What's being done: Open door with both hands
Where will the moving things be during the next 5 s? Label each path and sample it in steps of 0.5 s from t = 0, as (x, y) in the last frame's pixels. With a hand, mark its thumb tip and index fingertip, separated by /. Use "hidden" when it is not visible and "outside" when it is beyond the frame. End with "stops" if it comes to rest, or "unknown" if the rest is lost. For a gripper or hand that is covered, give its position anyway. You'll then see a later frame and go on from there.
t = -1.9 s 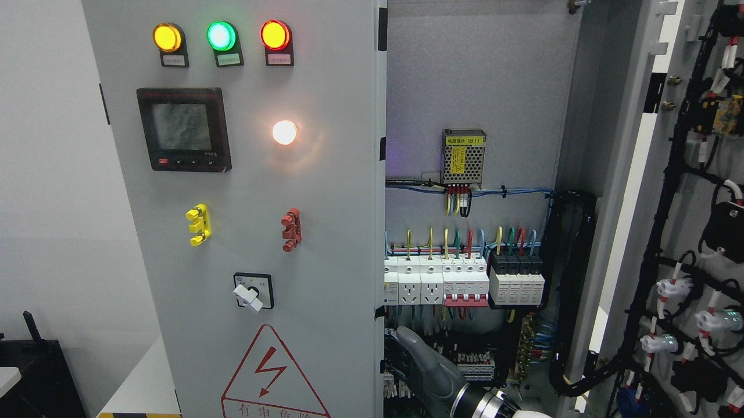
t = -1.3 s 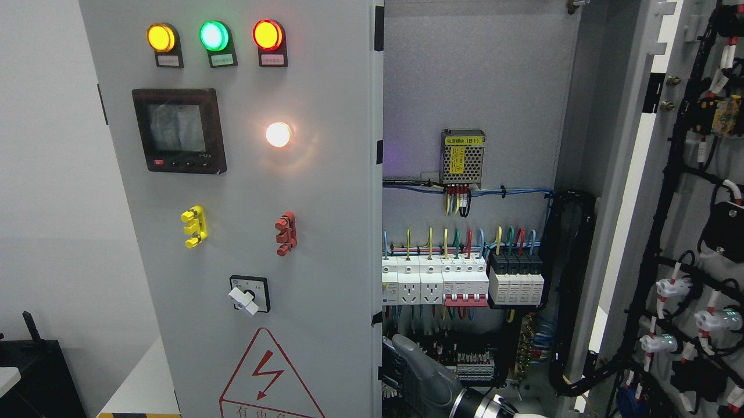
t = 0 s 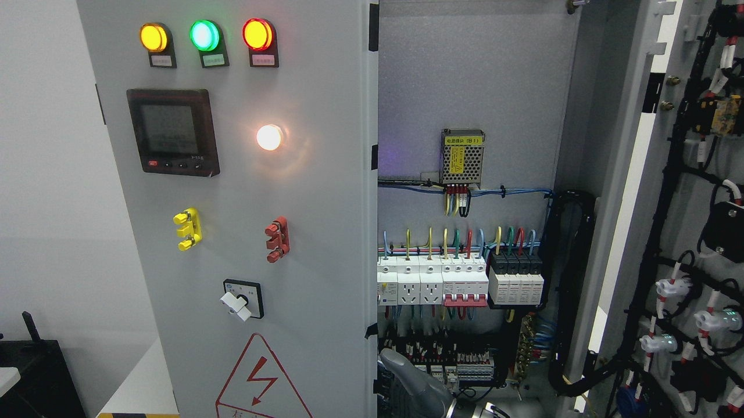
grey cabinet door with indicator lights, meter and warning sign: (244, 209) (240, 209) (236, 209) (229, 209) (217, 209) (202, 209) (180, 209) (151, 209) (116, 209) (77, 209) (65, 209)
right robot hand: (384, 353)/(364, 358) (379, 358)/(359, 366) (371, 368)/(351, 378) (358, 387)/(338, 396) (345, 399)/(323, 408) outside outside outside outside outside outside

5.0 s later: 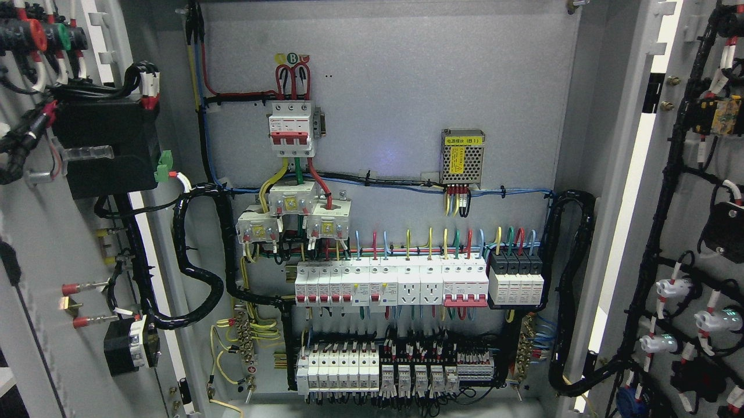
robot's right hand: outside outside outside (280, 402) outside outside outside outside outside outside outside

